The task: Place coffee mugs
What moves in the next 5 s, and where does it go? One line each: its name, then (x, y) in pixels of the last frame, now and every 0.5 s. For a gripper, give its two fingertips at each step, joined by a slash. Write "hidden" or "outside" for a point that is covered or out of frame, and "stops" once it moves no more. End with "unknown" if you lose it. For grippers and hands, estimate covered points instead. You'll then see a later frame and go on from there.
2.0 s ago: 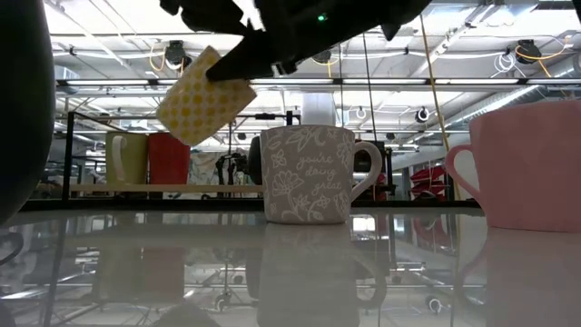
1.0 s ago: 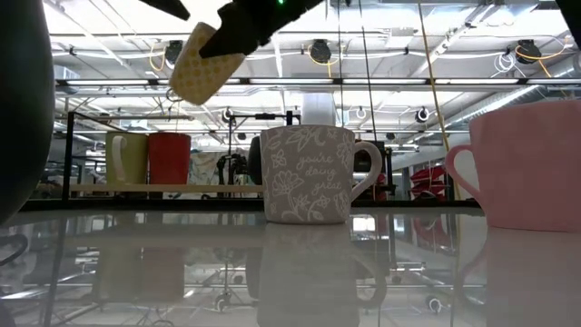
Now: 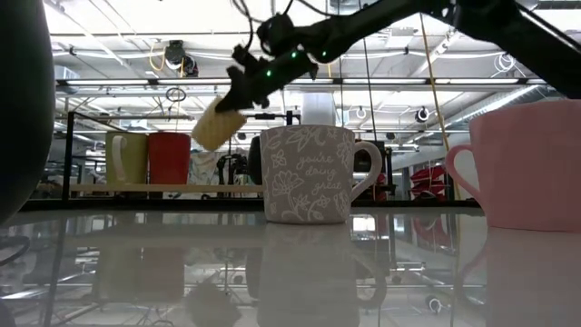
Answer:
yellow patterned mug: (219, 124) (222, 136) (225, 147) (226, 154) (226, 156) (216, 158) stops
robot's left gripper: outside outside outside outside outside outside (159, 8)/outside (161, 5)/outside stops
robot's right gripper: (219, 109)/(220, 109) (224, 133)/(225, 133) (224, 135)/(226, 135) (224, 135)/(227, 135) (222, 132)/(227, 132) (213, 127)/(217, 127) (194, 116)/(198, 116) (199, 151)/(201, 150) (210, 151)/(210, 151) (216, 148)/(216, 148) (219, 143)/(219, 143)

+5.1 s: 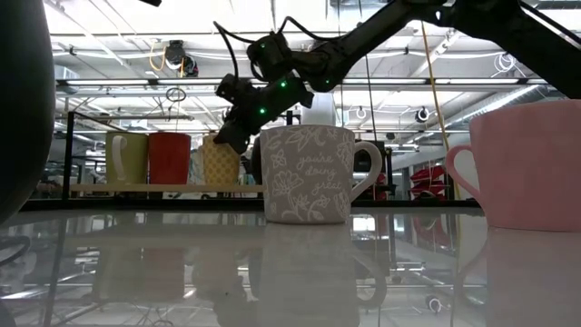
robot's left gripper: (163, 4)/outside (163, 3)/outside (163, 3)/outside (162, 4)/outside (161, 7)/outside (140, 23)/outside (110, 38)/(98, 2) (1, 71)/outside outside outside outside
robot's right gripper: (219, 143)/(219, 142) (224, 140)/(224, 140) (226, 140)/(226, 140) (215, 130)/(215, 130) (224, 122)/(224, 122) (276, 29)/(276, 29) outside outside outside outside outside

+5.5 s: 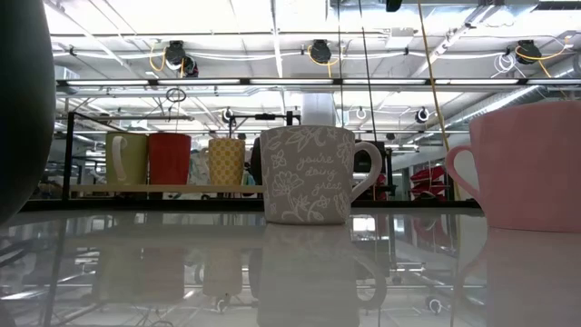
blue mug with white flowers: hidden hidden hidden hidden hidden hidden (43, 119) (105, 71) (130, 68) (128, 83) (107, 113)
robot's left gripper: outside outside outside outside outside outside outside (106, 69)/(104, 69) (139, 73)/(138, 73) (138, 87)/(138, 88) (115, 121)/(115, 122)

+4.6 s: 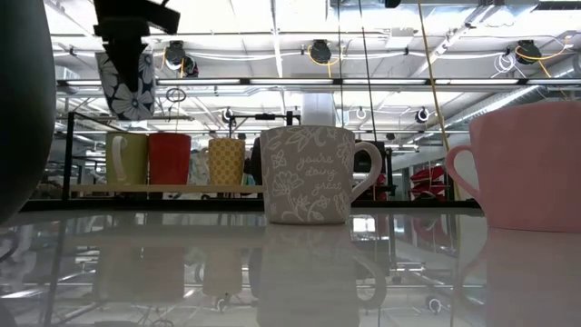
blue mug with white flowers: (127, 86) (102, 120) (93, 141) (90, 149) (94, 149) (100, 150) (119, 146) (110, 149) (109, 151) stops
robot's left gripper: (135, 92)/(135, 92) (106, 127)/(106, 128) (93, 153)/(93, 154) (96, 154)/(96, 155) (109, 156)/(110, 156) (114, 156)/(115, 157) (129, 152)/(129, 152) (117, 154)/(118, 155) (117, 155)/(118, 156) (118, 155)/(118, 156) (115, 146)/(120, 156)

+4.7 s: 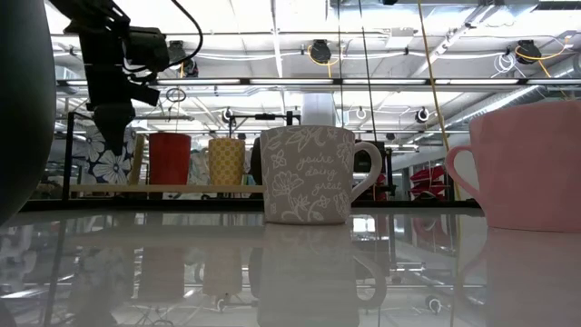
robot's left gripper: (117, 152)/(119, 156) (120, 142)/(124, 153) (156, 111)/(164, 116) (165, 92)/(171, 91) (163, 78)/(170, 70) (160, 74)/(165, 63) (160, 74)/(166, 63) (160, 74)/(166, 64) (167, 69)/(172, 57) (168, 67)/(173, 55) (180, 59)/(182, 47)
robot's right gripper: outside outside outside outside outside (299, 77)/(294, 85) (305, 96)/(299, 103) (319, 132)/(315, 136) (320, 137)/(317, 139) (325, 150)/(323, 151) (317, 142)/(316, 142)

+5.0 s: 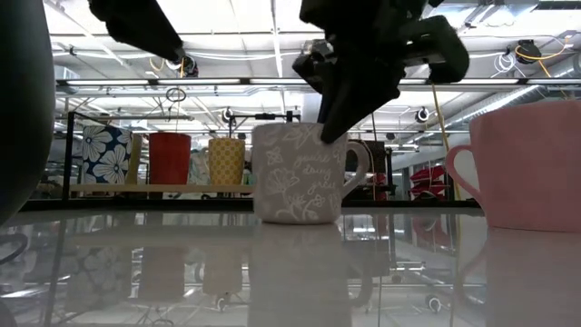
gray floral mug with lettering: (302, 174) (287, 157) (284, 150) (289, 151) (294, 158) (292, 161) (273, 152) (241, 131) (209, 132) (185, 149) (172, 157)
robot's left gripper: (180, 59)/(182, 47) (217, 43)/(198, 27) (238, 57)/(210, 51) (267, 82)/(251, 87) (273, 126)/(259, 135) (263, 133)/(261, 134) (260, 127)/(259, 128) (245, 89)/(245, 90) (202, 116)/(202, 117) (188, 133)/(186, 133) (174, 143)/(173, 143)
robot's right gripper: (317, 142)/(316, 142) (301, 119)/(301, 119) (304, 115)/(304, 115) (309, 113)/(309, 113) (313, 117)/(312, 117) (289, 104)/(286, 104) (291, 53)/(287, 53) outside outside outside outside

